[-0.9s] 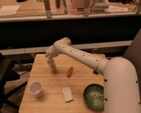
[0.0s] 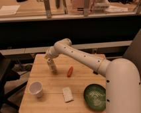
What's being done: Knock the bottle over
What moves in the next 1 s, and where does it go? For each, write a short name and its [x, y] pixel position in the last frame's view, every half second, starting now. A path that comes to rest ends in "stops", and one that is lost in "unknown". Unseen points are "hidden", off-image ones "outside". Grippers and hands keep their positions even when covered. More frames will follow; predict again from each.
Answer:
clear plastic bottle with white cap: [52, 66] [52, 66] [54, 77]

